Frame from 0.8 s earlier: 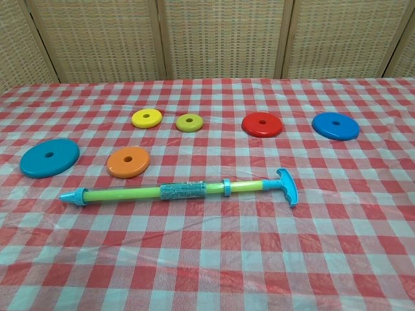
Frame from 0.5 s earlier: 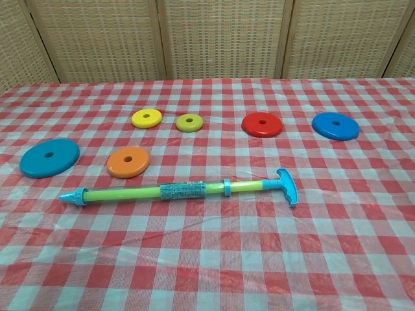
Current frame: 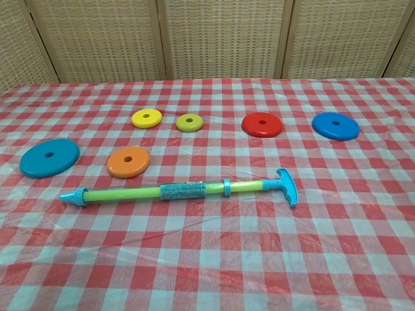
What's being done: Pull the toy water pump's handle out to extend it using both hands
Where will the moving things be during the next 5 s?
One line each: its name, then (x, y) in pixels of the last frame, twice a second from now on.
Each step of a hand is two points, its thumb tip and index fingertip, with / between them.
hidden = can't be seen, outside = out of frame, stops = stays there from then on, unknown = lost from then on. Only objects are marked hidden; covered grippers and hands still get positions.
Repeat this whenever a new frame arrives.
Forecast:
green and blue toy water pump: (184, 190) (184, 190) (184, 190) (184, 190) (184, 190) (184, 190) (183, 190) (187, 184) (207, 149) (222, 108) (230, 88)
right robot hand: outside outside (324, 165)/(307, 124) (289, 178)/(280, 153) (278, 189)/(270, 171) (276, 193)/(269, 177) (275, 191)/(269, 178) (277, 179)/(274, 167) (293, 132)/(289, 122) (306, 95)/(303, 86) (316, 78)/(313, 67)

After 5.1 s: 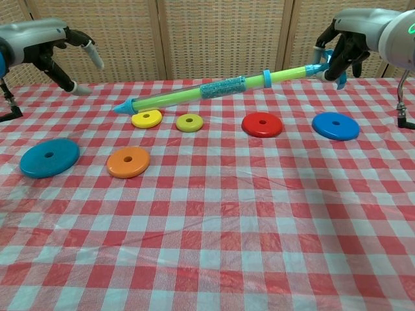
green and blue toy water pump: (231, 86) (236, 85) (241, 87) (243, 86) (246, 86) (240, 95) (235, 104) (237, 122) (237, 160) stops
left robot hand: (89, 92)/(102, 67) (121, 104)/(132, 82) (134, 109)/(142, 89) (139, 110)/(145, 95) (139, 111)/(143, 97) (107, 122)/(111, 106) (81, 136)/(86, 121) (78, 146)/(86, 123) (76, 151)/(95, 98) (56, 140)/(75, 80) outside
right robot hand: (318, 75)/(315, 65) (325, 75)/(322, 65) (329, 79)/(326, 69) (331, 78)/(329, 68) (336, 80)/(334, 69) (364, 85)/(361, 75) (387, 91)/(384, 81) (395, 108)/(390, 91) (399, 137)/(386, 86) (410, 133)/(393, 76) outside

